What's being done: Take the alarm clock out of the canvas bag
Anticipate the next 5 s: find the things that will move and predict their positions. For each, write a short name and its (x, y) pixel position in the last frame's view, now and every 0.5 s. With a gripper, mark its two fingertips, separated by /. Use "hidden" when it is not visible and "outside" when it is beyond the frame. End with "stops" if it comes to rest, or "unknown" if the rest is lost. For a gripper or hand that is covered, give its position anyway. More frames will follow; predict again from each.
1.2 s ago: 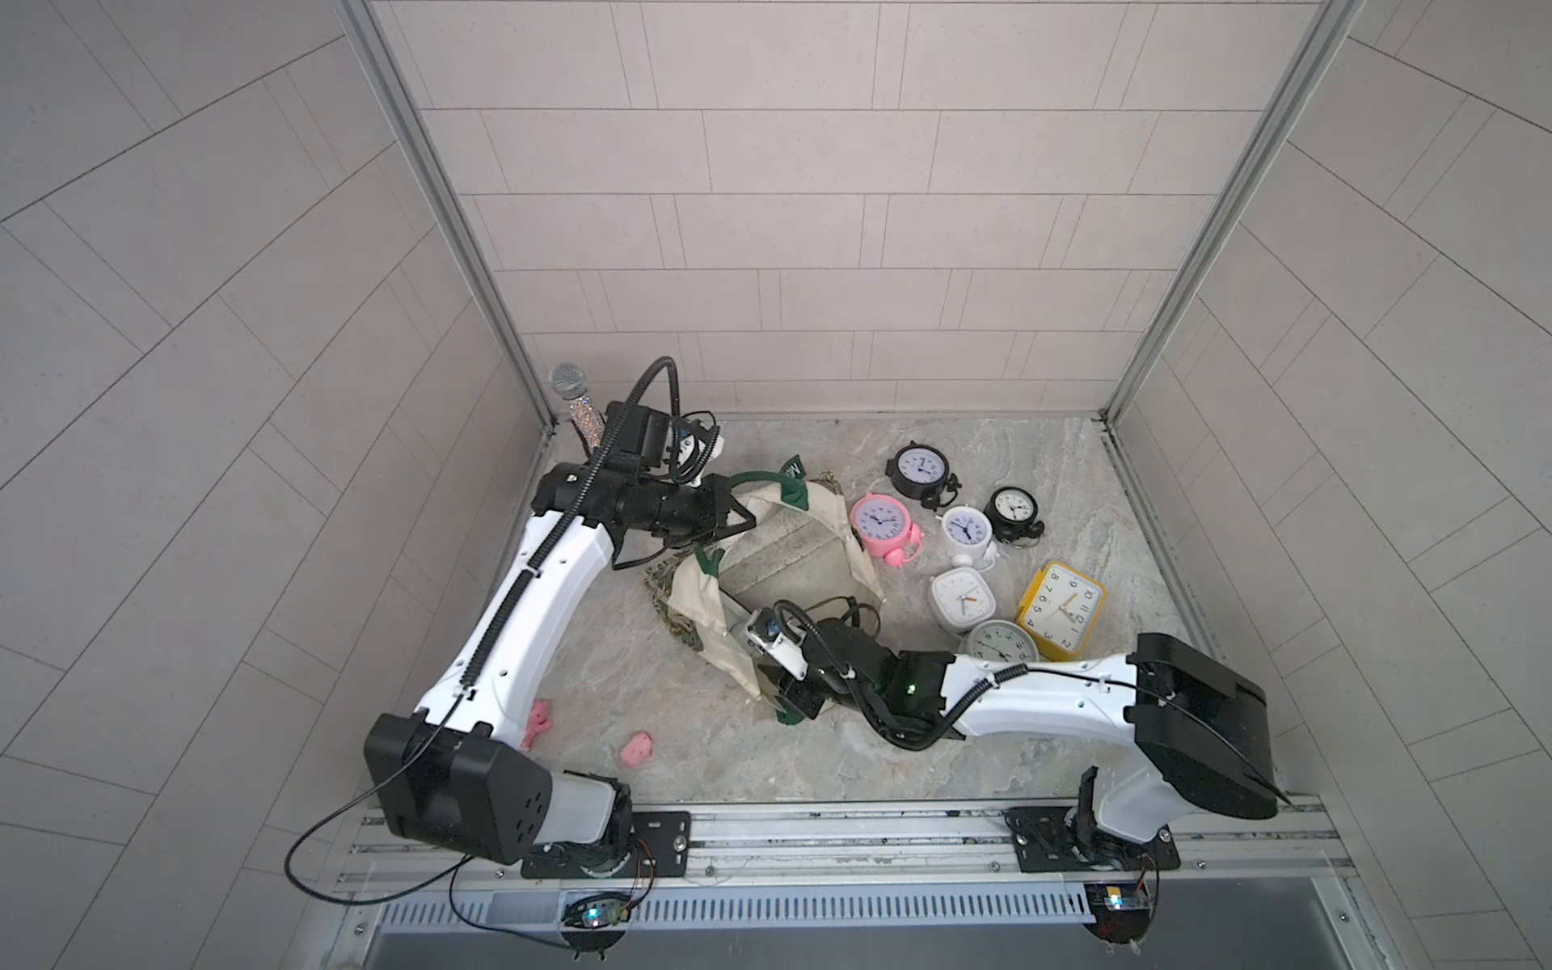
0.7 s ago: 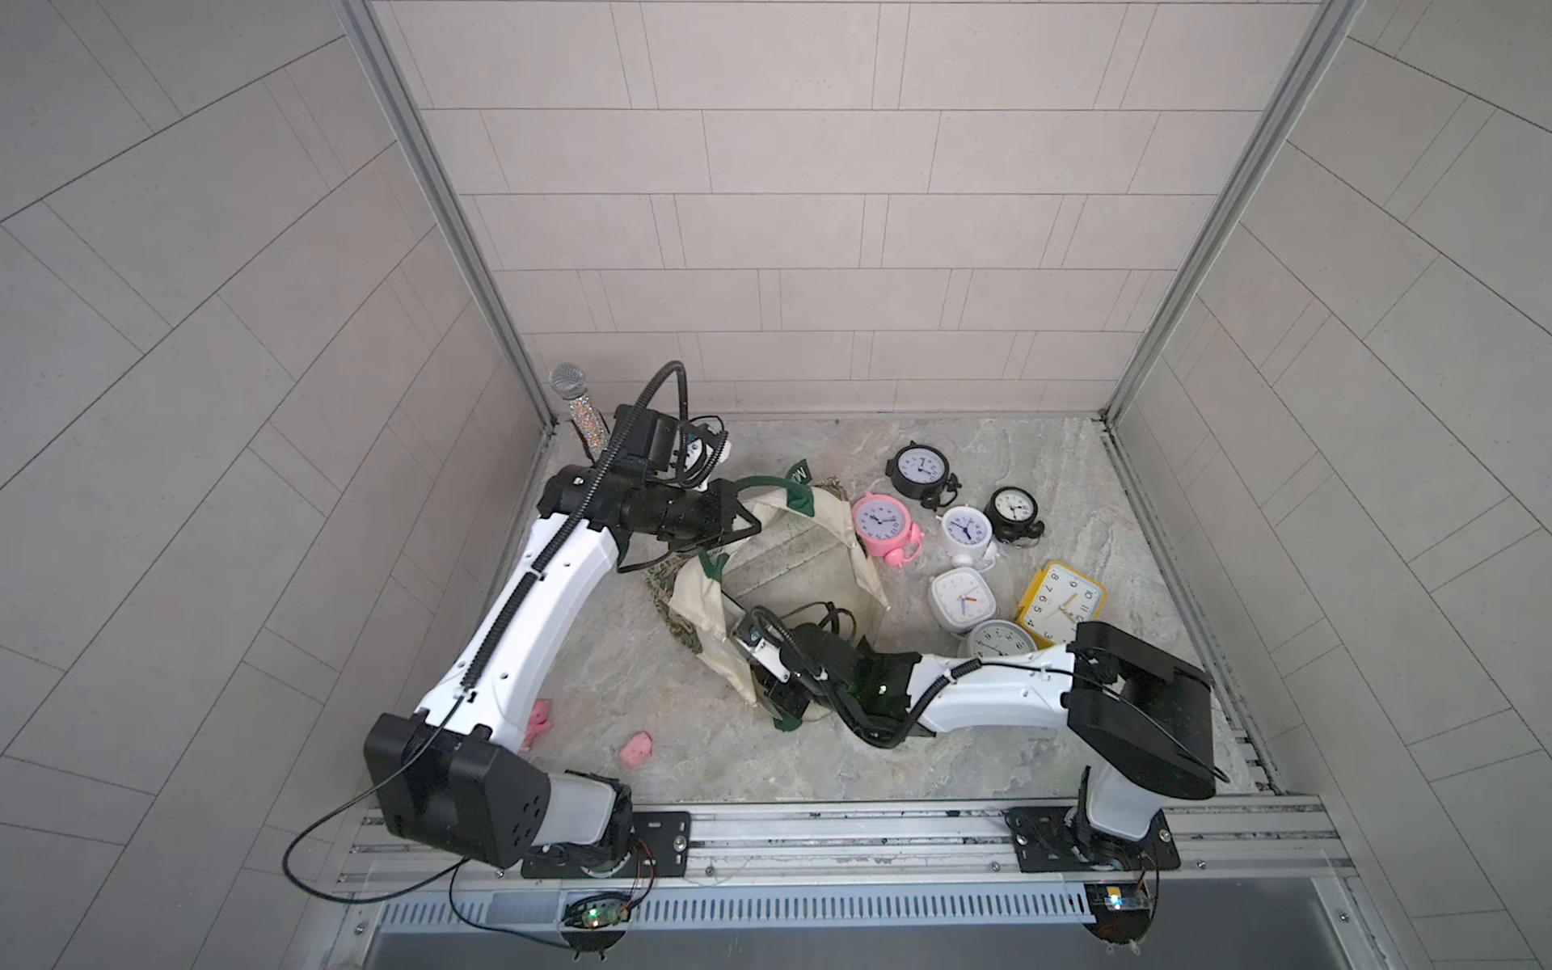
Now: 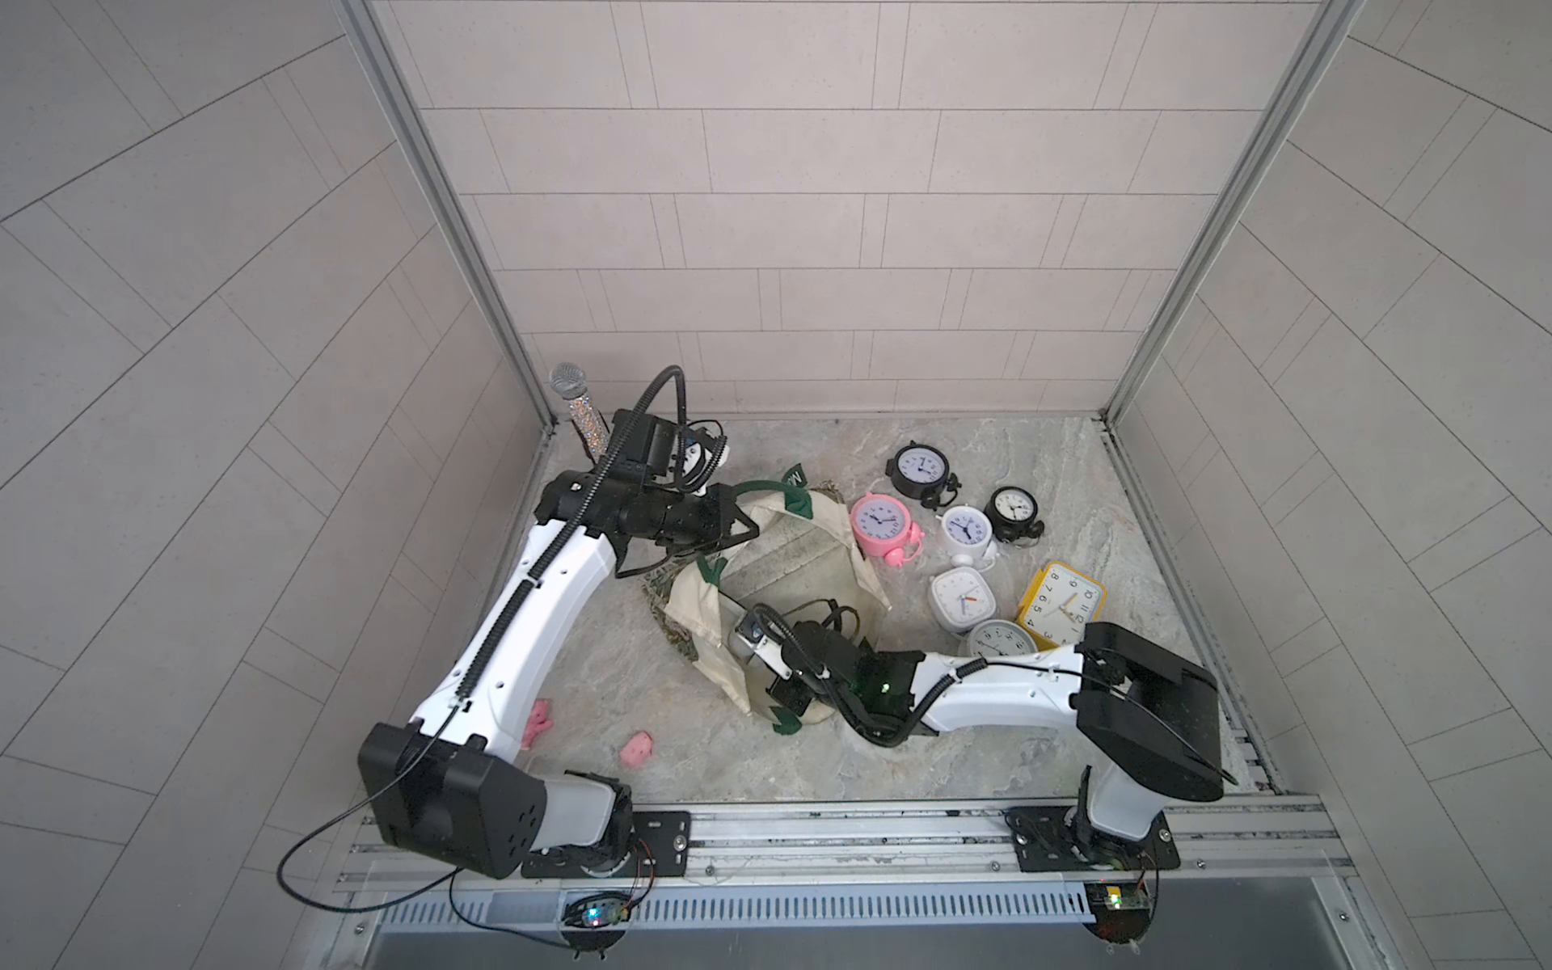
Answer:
white twin-bell alarm clock: (737, 630) (747, 626) (759, 618) (806, 589) (884, 555) (955, 536) (941, 558) (917, 591) (889, 612) stops
cream canvas bag with green handles: (766, 592) (764, 594) (759, 594) (754, 594) (774, 574) (819, 522) (795, 484) (767, 483) (752, 483) stops
left gripper: (759, 533)/(759, 526) (754, 531)/(754, 524) (749, 529)/(749, 521) (744, 528)/(744, 520) (755, 510)/(754, 502) (782, 466)/(780, 459) (743, 442)/(740, 434) (717, 448)/(711, 437) (686, 453)/(676, 430) (670, 480)/(660, 451) (665, 491)/(665, 456)
right gripper: (737, 650)/(744, 640) (766, 647)/(771, 640) (786, 638)/(791, 630) (849, 612)/(854, 604) (931, 582)/(936, 575) (994, 573)/(996, 565) (974, 590)/(976, 582) (945, 615)/(947, 607) (914, 630)/(916, 622) stops

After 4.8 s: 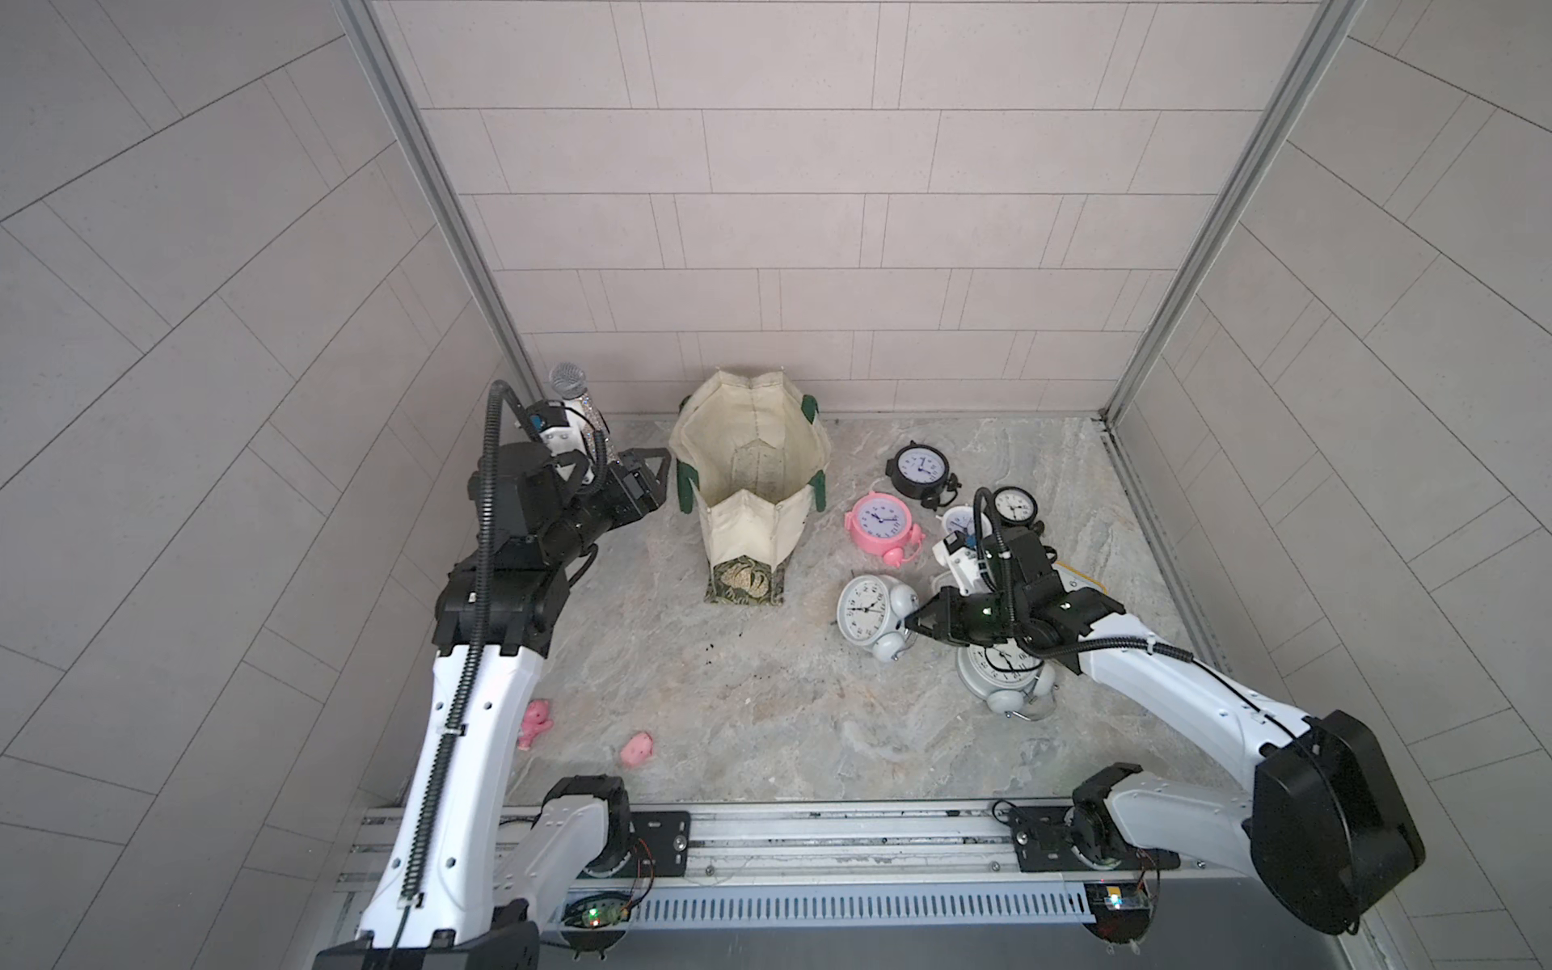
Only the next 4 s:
left gripper: (664, 487)/(664, 451) (667, 497)/(667, 463) (667, 500)/(667, 466) (671, 513)/(665, 481) (670, 534)/(653, 502) (657, 559)/(600, 544) (656, 555)/(553, 580) (672, 559)/(571, 580) (674, 556)/(575, 575)
right gripper: (905, 623)/(907, 616) (919, 628)/(922, 621) (924, 650)/(924, 640) (919, 642)/(928, 620) (936, 627)/(934, 597) (979, 598)/(962, 561) (1015, 580)/(1023, 540) (1014, 585)/(1024, 548) (1003, 587)/(1011, 549)

